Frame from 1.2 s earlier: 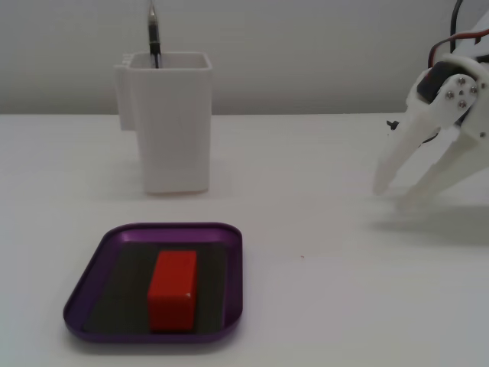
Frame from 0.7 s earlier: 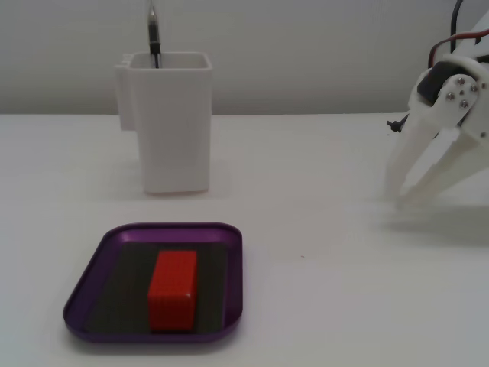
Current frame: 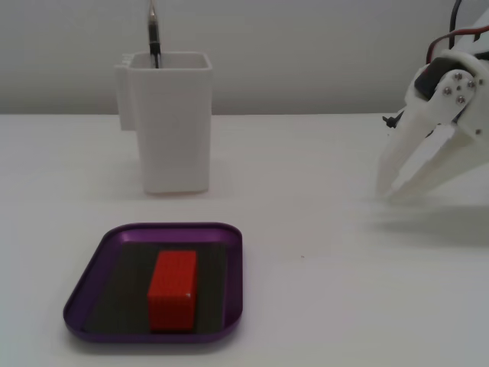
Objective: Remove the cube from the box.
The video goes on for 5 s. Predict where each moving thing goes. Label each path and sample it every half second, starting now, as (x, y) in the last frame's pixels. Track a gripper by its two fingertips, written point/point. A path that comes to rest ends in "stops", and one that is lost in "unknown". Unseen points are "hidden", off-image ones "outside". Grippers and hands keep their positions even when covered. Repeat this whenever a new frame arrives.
red block: (173, 291) (173, 291) (173, 291) (173, 291) (175, 291) (179, 242) (180, 58) (276, 126) (313, 222) (295, 233) (263, 240)
white robot gripper: (381, 195)/(389, 199) (348, 108)/(361, 129) (240, 152)/(323, 187) (127, 250)/(226, 276) (129, 267)/(209, 288) (156, 234)/(208, 248) (157, 62)/(209, 76) (248, 132)/(293, 132) (287, 218)/(328, 217) (264, 200)/(312, 202) (276, 72)/(341, 97)

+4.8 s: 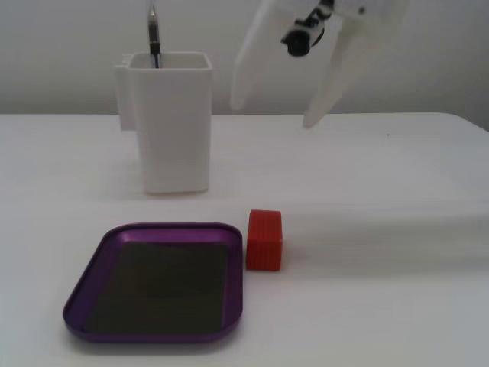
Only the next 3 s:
white robot gripper: (236, 108)/(307, 126) (336, 19)/(393, 52) (348, 154)/(394, 196) (374, 188)/(402, 211) (381, 197)/(403, 214) (384, 200)/(403, 214) (386, 201)/(403, 213)

